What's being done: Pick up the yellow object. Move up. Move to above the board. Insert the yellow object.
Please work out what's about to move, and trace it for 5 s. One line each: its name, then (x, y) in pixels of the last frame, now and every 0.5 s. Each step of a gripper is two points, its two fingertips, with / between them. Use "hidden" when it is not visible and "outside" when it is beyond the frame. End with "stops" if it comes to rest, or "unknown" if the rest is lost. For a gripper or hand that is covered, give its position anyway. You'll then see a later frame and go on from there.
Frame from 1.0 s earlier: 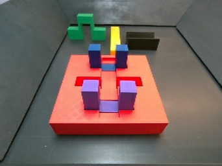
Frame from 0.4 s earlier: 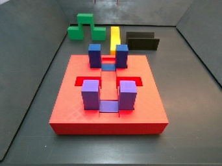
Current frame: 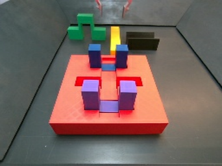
yellow bar: (116, 41) (116, 41) (116, 41) (116, 41) (115, 41) (115, 41) (115, 41) (115, 41) (115, 30) (116, 11) (116, 0)
gripper: (122, 16)/(101, 15) (131, 28)/(110, 27) (130, 35)/(110, 34) (128, 41)/(108, 40) (125, 43)/(105, 42) (120, 43)/(111, 42) (119, 42)/(110, 42) (119, 43)/(110, 42) (120, 42)/(111, 41) (121, 19)/(111, 18) outside

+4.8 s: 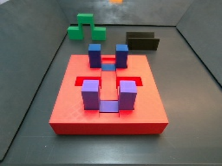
yellow bar: (116, 0) hidden hidden hidden (112, 17) (112, 29) (111, 48) (110, 58) (111, 62) (109, 64) (108, 73)
gripper: outside outside outside outside outside (118, 33)/(98, 33) (118, 49)/(101, 49) (118, 59)/(101, 59) (117, 63)/(101, 62) (117, 64)/(101, 63) (115, 71)/(99, 70)

